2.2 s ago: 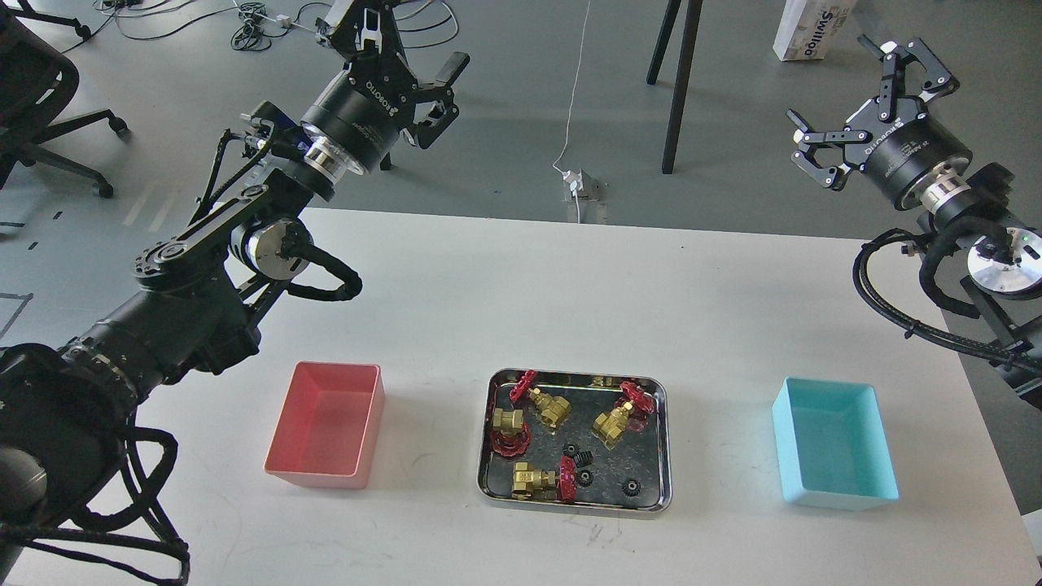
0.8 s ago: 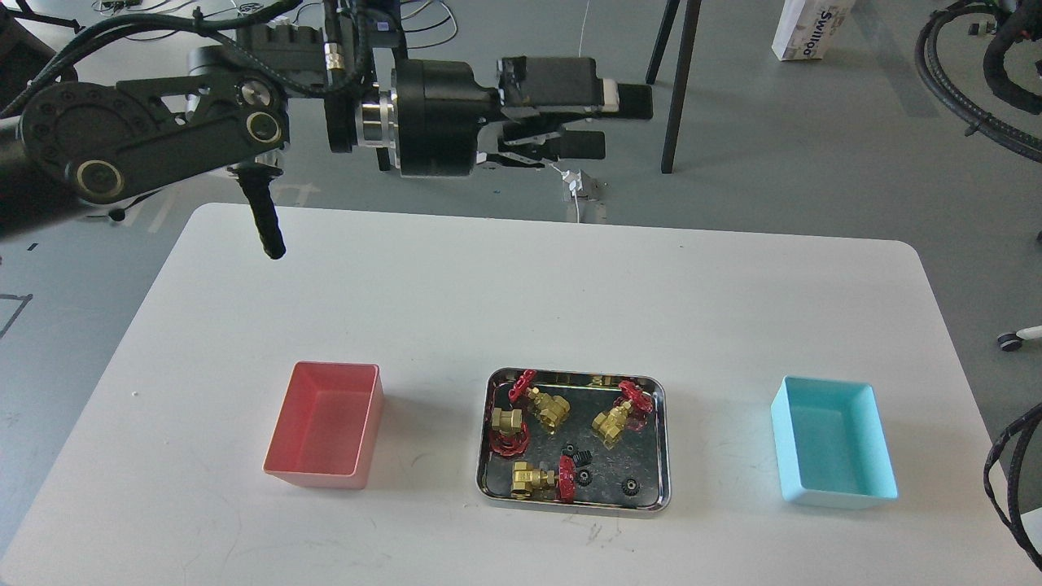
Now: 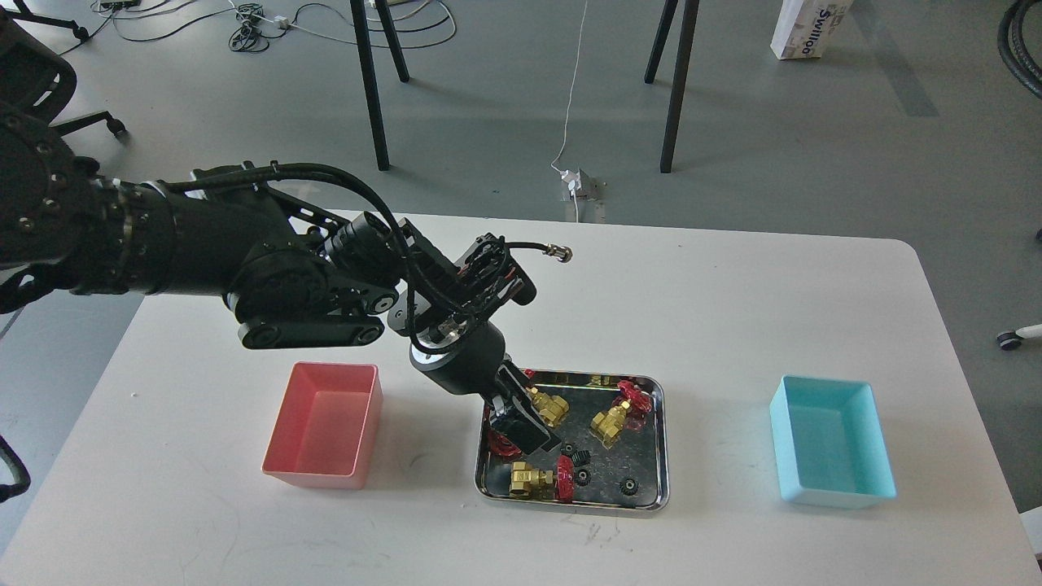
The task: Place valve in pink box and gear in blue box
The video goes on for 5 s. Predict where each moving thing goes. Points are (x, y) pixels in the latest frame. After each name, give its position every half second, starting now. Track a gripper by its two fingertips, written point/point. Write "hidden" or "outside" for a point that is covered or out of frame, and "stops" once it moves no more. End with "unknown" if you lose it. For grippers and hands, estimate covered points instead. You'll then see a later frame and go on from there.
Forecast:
brass valve with red handwheel: (510, 431) (510, 431) (510, 432) (510, 433) (510, 434) (510, 428) (510, 410) (444, 373) (389, 383) (343, 396) (326, 406)
robot's left gripper: (534, 449)/(502, 397) (516, 443)/(485, 394) (500, 449)/(480, 415) (506, 448)/(491, 418) (504, 437)/(495, 418) (507, 427)/(501, 415) (503, 410)/(497, 398) (434, 363)/(427, 352) (346, 382)/(339, 370) (326, 393)/(318, 382) (315, 403)/(307, 392)

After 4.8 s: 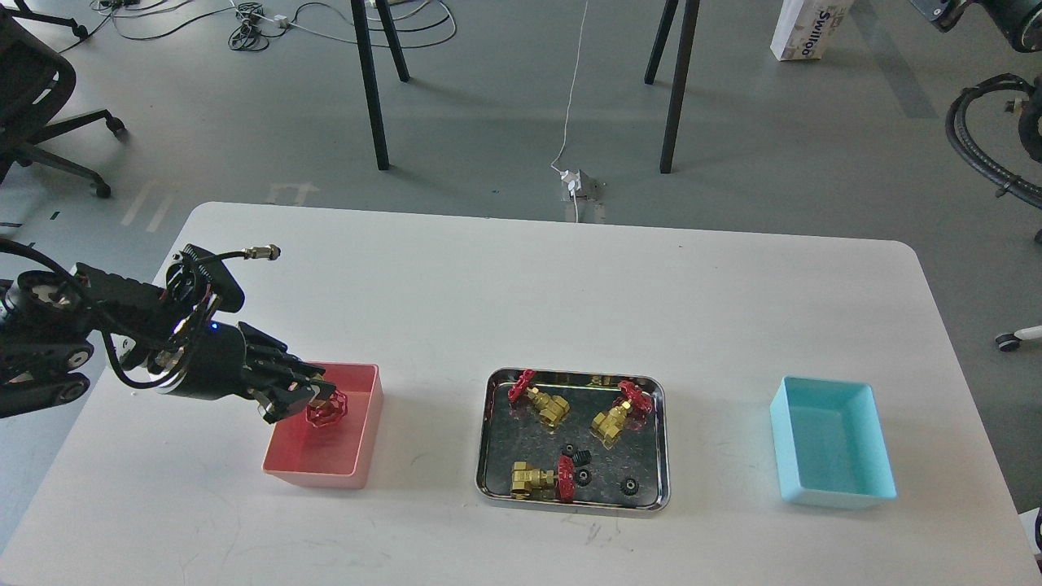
robot's left gripper: (315, 402)/(307, 391) (320, 409)/(311, 398) (319, 426)/(302, 403) (344, 409)/(317, 376) (390, 266)/(358, 279) outside/(459, 31) (512, 35)/(564, 118) (520, 79)/(572, 156) (518, 85)/(570, 161) (518, 88)/(569, 164) (517, 95)/(569, 171)
robot's right gripper: outside outside outside outside outside (697, 68)/(715, 133) (612, 393)/(656, 361) (603, 452)/(618, 424) (617, 476)/(629, 447) (620, 489)/(631, 458) (617, 494)/(628, 464)

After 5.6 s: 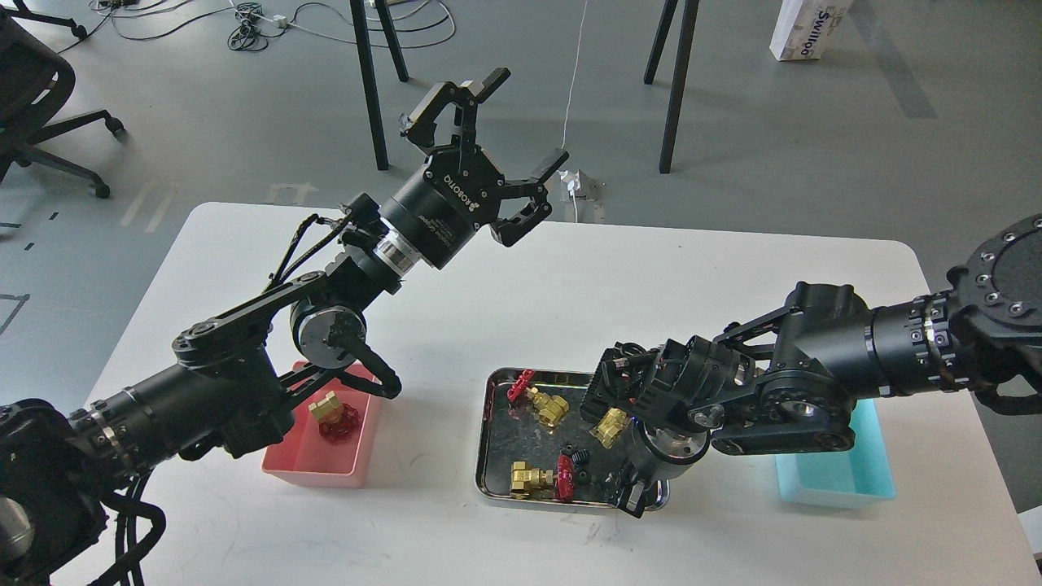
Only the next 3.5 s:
small black gear: hidden hidden (667, 441) (826, 323) (866, 422) (849, 428) (839, 458) (837, 473)
robot's left gripper: (513, 103)/(565, 177) (512, 105)/(563, 179) (514, 107)/(564, 181) (514, 105)/(564, 178) (538, 112)/(588, 186) (539, 113)/(588, 188) (537, 115)/(586, 188) (493, 93)/(540, 165)
robot's right gripper: (616, 499)/(626, 472) (622, 485)/(623, 481) (610, 399)/(611, 398) (833, 321)/(833, 321) (867, 423)/(873, 421) (844, 430)/(860, 424) (841, 437)/(865, 428) (758, 262)/(803, 279)

